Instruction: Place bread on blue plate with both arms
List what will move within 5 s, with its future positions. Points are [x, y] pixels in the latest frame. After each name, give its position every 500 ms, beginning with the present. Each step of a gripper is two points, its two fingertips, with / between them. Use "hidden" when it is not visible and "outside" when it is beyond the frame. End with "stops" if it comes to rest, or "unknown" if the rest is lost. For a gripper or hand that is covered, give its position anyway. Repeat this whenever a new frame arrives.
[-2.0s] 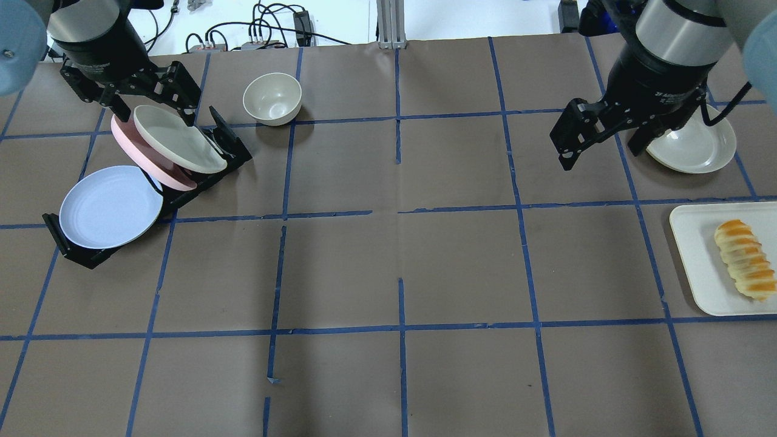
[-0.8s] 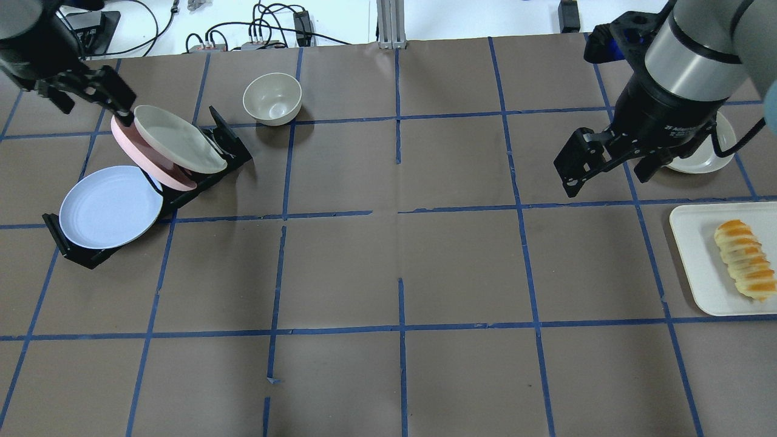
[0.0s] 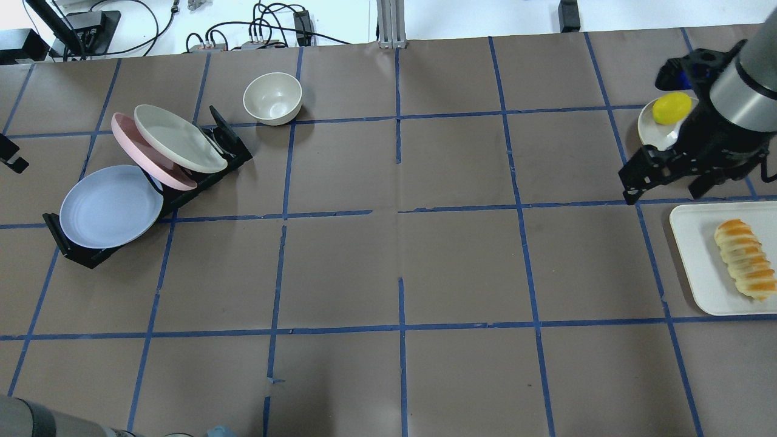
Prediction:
blue plate: [110, 206] [110, 206] [110, 206] [109, 205] [108, 203] [102, 198] [78, 182] [88, 169] [201, 141] [292, 135] [362, 151]
golden bread roll: [745, 259] [745, 259] [745, 259] [745, 259] [745, 259] [746, 258] [746, 241] [729, 200] [676, 180] [631, 182] [593, 207]
robot's left gripper: outside/[22, 168] [23, 160]/[54, 172] [74, 177]/[99, 184] [83, 182]/[107, 189] [91, 185]/[98, 187] [75, 169]/[77, 170] [42, 153]/[44, 153] [36, 136]/[38, 137] [152, 106]/[155, 106] [249, 108]/[252, 108] [318, 135]/[321, 134]
robot's right gripper: [630, 200]/[691, 195] [684, 243]/[737, 239] [710, 261]/[759, 258] [737, 254]/outside [726, 260]/[772, 260] [736, 265]/[758, 264] [745, 251]/[754, 250] [736, 199]/[743, 198] [686, 170]/[693, 168] [620, 198]/[627, 196] [590, 221]/[598, 220]

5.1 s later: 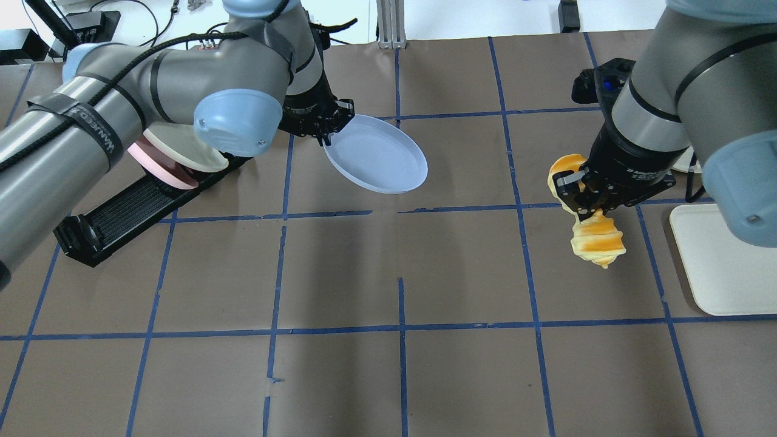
blue plate: [375, 154] [396, 169] [403, 180] [401, 189] [398, 198] stops
golden bread roll: [586, 211] [580, 186] [560, 175] [532, 174] [504, 173] [461, 182] [414, 202] [392, 199] stops
robot's left gripper: [325, 140]/[327, 140] [348, 159]/[351, 159] [360, 170]/[364, 169] [341, 165]/[364, 164] [253, 135]/[297, 146] [164, 140]/[210, 141] [137, 142]/[187, 140] [131, 133]/[185, 128] [141, 139]/[195, 134] [150, 143]/[205, 135] [149, 144]/[204, 135]
robot's right gripper: [583, 217]/[591, 217] [571, 186]/[578, 185] [577, 184]/[585, 183] [576, 187]/[584, 186] [528, 179]/[535, 177] [453, 193]/[459, 191] [415, 207]/[420, 205] [392, 203]/[397, 201] [382, 210]/[404, 199] [376, 208]/[414, 189] [410, 165]/[455, 148]

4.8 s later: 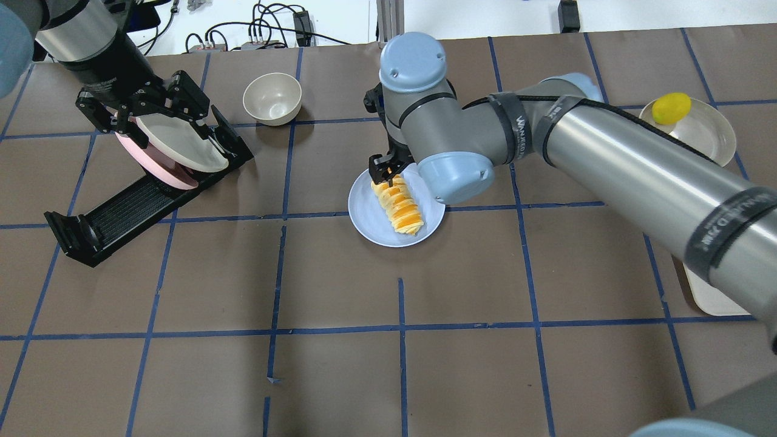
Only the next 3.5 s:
robot's left gripper: [150, 144]/[205, 135] [147, 144]/[203, 135] [154, 147]/[212, 141] [175, 151]/[231, 147] [271, 161]/[322, 155] [311, 165]/[357, 161] [222, 141]/[276, 140] [169, 129]/[230, 126]
robot's right gripper: [390, 182]/[432, 164] [461, 143]/[513, 129] [539, 133]/[601, 123] [554, 129]/[619, 119] [550, 133]/[615, 122] [550, 135]/[615, 124] [550, 137]/[614, 126] [550, 147]/[614, 135]

